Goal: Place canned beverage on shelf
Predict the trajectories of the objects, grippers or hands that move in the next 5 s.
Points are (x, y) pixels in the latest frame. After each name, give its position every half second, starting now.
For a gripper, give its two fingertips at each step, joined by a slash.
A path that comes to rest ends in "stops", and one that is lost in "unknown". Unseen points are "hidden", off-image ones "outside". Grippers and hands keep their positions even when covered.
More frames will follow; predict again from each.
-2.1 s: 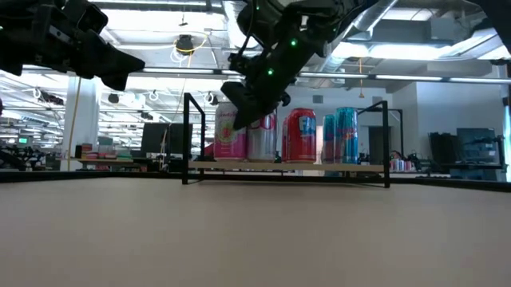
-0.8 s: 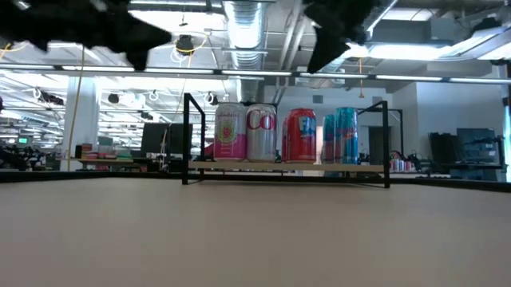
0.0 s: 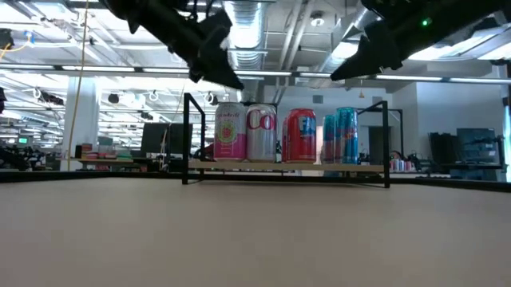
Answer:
pink and white Spindrift can: (230, 132) (230, 132) (230, 132) (229, 132) (228, 132) (227, 133) (223, 134) (219, 135) (214, 136) stops
robot's left gripper: (243, 87)/(243, 87) (234, 107)/(234, 107) (235, 105)/(235, 105) (243, 97)/(243, 97) (240, 99)/(240, 99) (238, 102)/(238, 102) (231, 106)/(231, 106) (225, 109)/(225, 109) (228, 89)/(228, 89) (208, 77)/(208, 77) (178, 113)/(178, 113)

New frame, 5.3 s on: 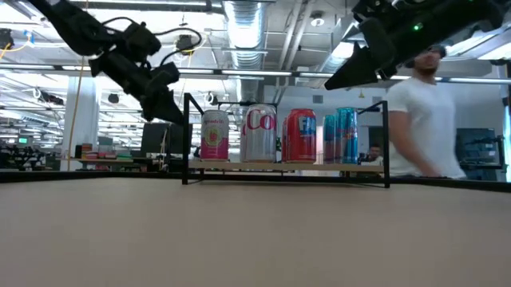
robot's left gripper: (187, 123)/(187, 123) (199, 128)/(199, 128) (207, 132)/(207, 132) (206, 133)/(206, 133) (200, 135)/(200, 135) (179, 130)/(179, 130) (200, 55)/(200, 55) (219, 100)/(219, 100) (217, 115)/(217, 115) (219, 114)/(219, 114) (223, 112)/(223, 112)

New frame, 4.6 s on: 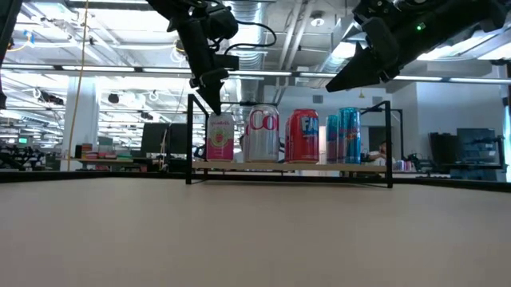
robot's left gripper: (219, 114)/(219, 114) (223, 112)/(223, 112) (222, 60)/(222, 60) outside outside outside outside outside outside outside outside

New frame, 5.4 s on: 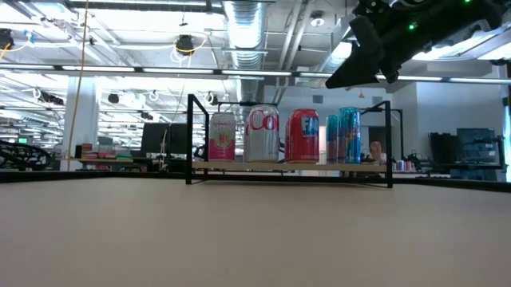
pink and white Spindrift can: hidden hidden (30, 65) (196, 71) (229, 89) (221, 108) (220, 116) (219, 124) (218, 129) stops
robot's left gripper: outside outside (12, 27)/outside (210, 57)/(184, 48) (239, 80)/(225, 75) (230, 100)/(218, 94) (230, 113)/(219, 108) (228, 117)/(217, 113) stops

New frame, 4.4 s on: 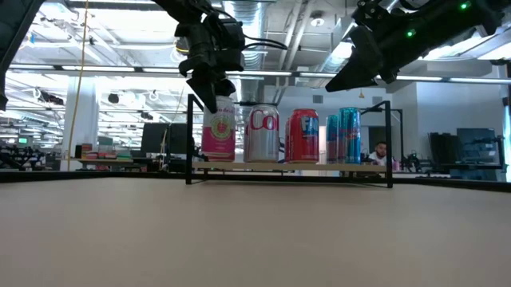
robot's left gripper: (226, 118)/(216, 113) (228, 118)/(217, 113) (228, 118)/(216, 114) (228, 86)/(217, 82) (187, 47)/(181, 37) (173, 24)/(158, 0) (162, 39)/(149, 16) (134, 40)/(128, 22) (141, 77)/(138, 64) (139, 90)/(136, 79) (138, 91)/(138, 83)
robot's right gripper: (327, 88)/(327, 88) (327, 88)/(327, 88) (327, 88)/(327, 88) (327, 89)/(327, 89) (327, 90)/(328, 90) (307, 44)/(307, 45) outside (353, 1)/(352, 2) (362, 56)/(361, 57) (374, 85)/(374, 85) (389, 93)/(389, 94)

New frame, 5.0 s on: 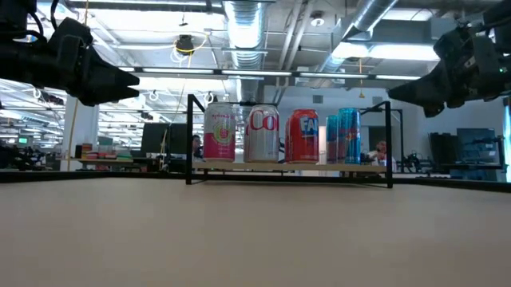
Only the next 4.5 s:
robot's left gripper: (138, 91)/(138, 83) (137, 92)/(137, 87) (133, 85)/(103, 74) (132, 99)/(98, 88) (133, 81)/(100, 68) (112, 130)/(82, 120) (113, 124)/(79, 115) (113, 119)/(80, 109) stops
robot's right gripper: (389, 93)/(389, 94) (397, 82)/(397, 82) (402, 83)/(402, 83) stops

